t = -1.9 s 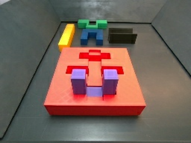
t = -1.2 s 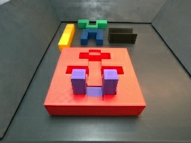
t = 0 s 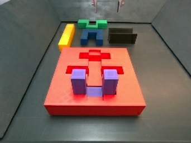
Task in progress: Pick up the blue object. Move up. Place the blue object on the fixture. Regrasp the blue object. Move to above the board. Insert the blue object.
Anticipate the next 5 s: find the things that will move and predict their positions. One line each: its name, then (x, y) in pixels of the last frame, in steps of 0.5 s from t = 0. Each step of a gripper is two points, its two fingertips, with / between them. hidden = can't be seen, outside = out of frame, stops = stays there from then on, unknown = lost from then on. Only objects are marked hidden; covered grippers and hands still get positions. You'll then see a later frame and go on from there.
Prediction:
gripper: (118, 12)/(97, 12) (115, 20)/(95, 20) (109, 25)/(90, 25) (106, 29)/(87, 29) (106, 30)/(86, 30) (106, 32)/(87, 32) (107, 34)/(88, 34) (109, 36)/(90, 36) (108, 38)/(90, 37) (105, 40)/(87, 39) (104, 40)/(86, 39)

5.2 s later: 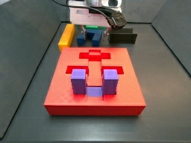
blue U-shaped block: (90, 37) (90, 37) (89, 36) (88, 35) (88, 34) (88, 31) (88, 26) (90, 22) (94, 19) (101, 14) (108, 8)
gripper: (104, 40)/(86, 39) (104, 41)/(86, 38) (103, 43)/(85, 41) (99, 43)/(91, 42) (99, 41)/(91, 40) (99, 40)/(91, 39) (99, 32)/(91, 31) (103, 28)/(94, 27) (108, 23)/(99, 23) (117, 15)/(107, 15) (125, 7)/(115, 6)

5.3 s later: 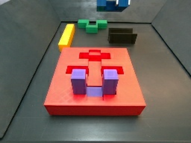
blue U-shaped block: (113, 4) (113, 5) (114, 5) (116, 6) (118, 8) (120, 10) (123, 7) (126, 8) (127, 14) (125, 21) (123, 27)
gripper: (128, 4)/(117, 4) (131, 0)/(120, 0) outside (133, 11)/(123, 10) (136, 15)/(126, 14) (137, 6)/(126, 6) outside/(125, 1) (143, 2)/(133, 2) (141, 14)/(132, 14) (138, 21)/(129, 22) (137, 26)/(128, 26)

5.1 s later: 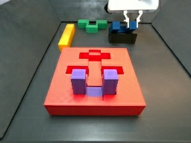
gripper: (137, 27)/(128, 27) (140, 28)/(124, 29) (143, 19)/(124, 20) (145, 12)/(126, 12) (147, 16)/(128, 15) (149, 19)/(130, 18) (152, 22)/(131, 23) (157, 25)/(134, 26) (160, 26)/(135, 26) (156, 20)/(133, 20) (149, 17)/(128, 17)

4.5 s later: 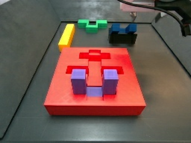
blue U-shaped block: (123, 31) (123, 31) (123, 31) (123, 31) (123, 31) (123, 31) (123, 31) (125, 30) (126, 30) (125, 30) (126, 28)
gripper: (156, 20)/(133, 20) (149, 17)/(128, 17) (146, 19)/(126, 21) (145, 25)/(126, 26) (145, 27)/(127, 29) (146, 28)/(127, 31) (147, 28)/(128, 29) (145, 28)/(127, 28) (140, 27)/(132, 27) (140, 28)/(131, 28) (139, 28)/(130, 28)

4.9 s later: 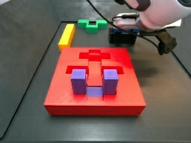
blue U-shaped block: (125, 31) (130, 17) hidden hidden hidden hidden (79, 0) (90, 9) (101, 17) (112, 25) (103, 34)
gripper: (139, 29)/(130, 29) (143, 16)/(134, 17) outside outside outside outside outside outside outside (132, 12)/(118, 13) (121, 24)/(109, 25)

